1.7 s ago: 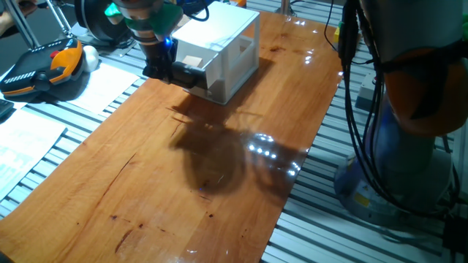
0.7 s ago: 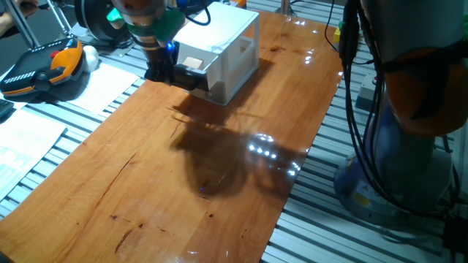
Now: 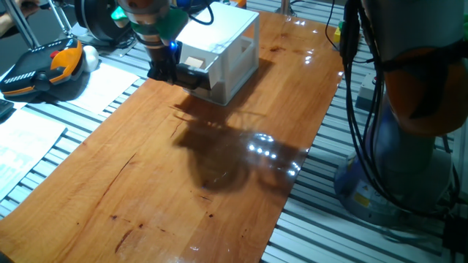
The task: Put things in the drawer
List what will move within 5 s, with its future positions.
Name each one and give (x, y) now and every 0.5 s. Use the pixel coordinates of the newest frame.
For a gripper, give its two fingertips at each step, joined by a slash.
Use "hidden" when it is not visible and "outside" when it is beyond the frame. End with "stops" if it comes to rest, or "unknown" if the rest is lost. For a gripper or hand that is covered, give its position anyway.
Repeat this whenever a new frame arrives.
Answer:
translucent drawer with black handle: (201, 63) (203, 61) (205, 59) (206, 58) (207, 57) (207, 56) (208, 56) (208, 56) stops
gripper: (170, 80)/(171, 78) (172, 78)/(173, 76) (175, 76)/(176, 74) (178, 74)/(179, 72) (179, 72)/(180, 71) (178, 72)/(179, 70) (179, 71)/(180, 69) (179, 71)/(181, 69) (181, 71)/(182, 69) stops

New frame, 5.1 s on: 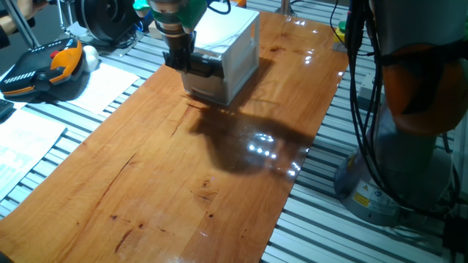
gripper: (184, 69)/(185, 67) (185, 68)/(187, 66) (186, 67)/(187, 65) (187, 66)/(188, 65) (188, 65)/(190, 63) (190, 64)/(191, 63) (187, 68)/(192, 59) (180, 67)/(189, 54) (166, 59)/(172, 49) (160, 61)/(160, 60) (161, 65)/(161, 65)

